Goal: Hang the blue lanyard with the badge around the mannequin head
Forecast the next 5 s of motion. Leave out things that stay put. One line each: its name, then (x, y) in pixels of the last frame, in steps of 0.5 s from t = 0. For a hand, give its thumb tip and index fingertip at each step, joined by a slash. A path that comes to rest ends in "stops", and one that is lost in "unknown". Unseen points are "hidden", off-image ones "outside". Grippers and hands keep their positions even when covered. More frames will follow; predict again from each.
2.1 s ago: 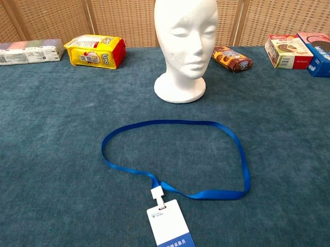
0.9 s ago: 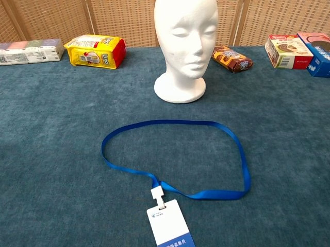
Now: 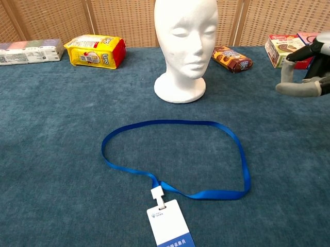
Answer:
right robot hand: (277, 88)/(286, 84) (271, 114)/(266, 101) (252, 118)/(245, 105) (243, 123)/(232, 111) (241, 132)/(228, 122) (238, 139)/(224, 130) (238, 145)/(224, 138) (243, 144)/(228, 137) (247, 146)/(232, 139) (247, 150)/(231, 143) (243, 151)/(228, 145)

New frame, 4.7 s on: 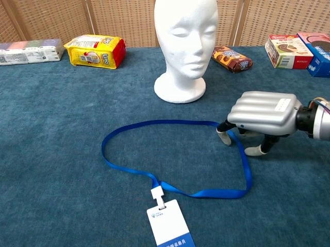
left robot hand: outside outside outside outside outside outside (39, 132)/(54, 109) (57, 138)/(65, 121) (72, 144)/(76, 131) (86, 145)/(90, 133) (96, 146)/(100, 135)
right robot hand: (245, 151)/(229, 144) (241, 151)/(228, 146) (236, 150)/(227, 147) (231, 149)/(226, 147) (228, 149)/(224, 148) (228, 147)/(224, 147) (229, 144)/(226, 143) stops

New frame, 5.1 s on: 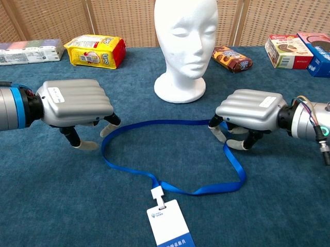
blue lanyard with badge: (174, 179) (174, 179) (174, 179) (174, 179) (174, 179) (173, 178) (171, 175) (166, 160) (164, 107) (164, 60) (158, 34)
left robot hand: (97, 147)/(102, 135) (101, 152)/(106, 142) (103, 155)/(108, 144) (103, 154)/(109, 146) (104, 150)/(107, 145) (102, 148)/(103, 142) (104, 130)/(105, 125) (109, 94)/(110, 89) (107, 45)/(107, 40) (103, 5)/(103, 4) outside
right robot hand: (228, 143)/(225, 141) (227, 143)/(225, 142) (229, 143)/(226, 141) (229, 142)/(227, 141) (229, 142)/(227, 140) (226, 140)/(223, 139) (228, 122)/(224, 120) (234, 92)/(230, 89) (244, 38)/(240, 35) outside outside

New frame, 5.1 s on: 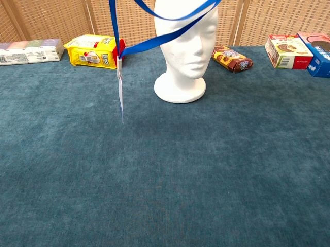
blue lanyard with badge: (156, 30) (156, 6) (137, 10) (129, 10) (128, 10) (132, 10) (142, 11) (150, 12) (154, 14) (156, 19) (160, 19)

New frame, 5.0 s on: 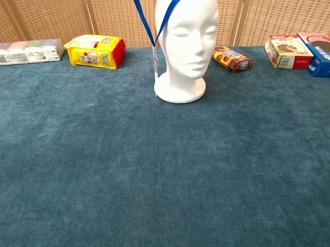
blue lanyard with badge: (160, 19) (164, 22) (165, 28) (163, 30) (165, 33) (166, 40) (150, 69) (157, 92) (161, 92) stops
left robot hand: outside outside outside outside outside outside outside (112, 8)/(118, 0) (102, 7)/(107, 0) (72, 10)/(74, 3) (11, 34)/(1, 16)

